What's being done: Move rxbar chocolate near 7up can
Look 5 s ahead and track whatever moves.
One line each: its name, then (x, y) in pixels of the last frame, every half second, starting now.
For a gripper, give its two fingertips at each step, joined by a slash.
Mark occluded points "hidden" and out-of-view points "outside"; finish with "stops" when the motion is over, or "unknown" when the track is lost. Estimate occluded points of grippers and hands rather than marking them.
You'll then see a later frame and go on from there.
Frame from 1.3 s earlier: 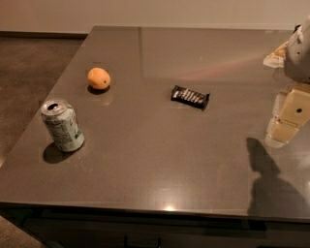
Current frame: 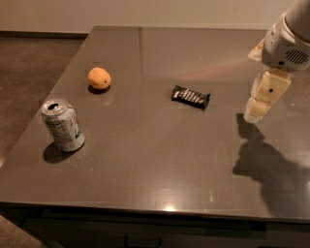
black rxbar chocolate bar: (190, 97) (190, 97) (190, 97) (190, 97) (190, 97) (190, 97) (188, 96) (186, 97) (175, 106) (159, 118) (141, 130)
robot gripper: (250, 119)/(250, 56) (239, 112)/(241, 57) (228, 105)/(232, 59) (215, 112)/(220, 68) (205, 116)/(209, 72) (199, 114)/(201, 77) (197, 104)/(196, 86) (194, 98)/(191, 93) (183, 105)/(180, 101) (169, 115)/(165, 111) (153, 127)/(148, 122)

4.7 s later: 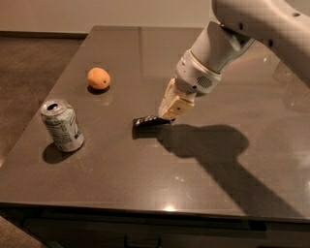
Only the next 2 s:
black rxbar chocolate bar: (154, 122) (135, 134) (117, 146) (114, 152) (111, 157)
robot gripper: (165, 119)/(160, 114) (147, 131)/(142, 125) (130, 143)/(124, 137) (132, 158)/(118, 123) (135, 173)/(112, 109)

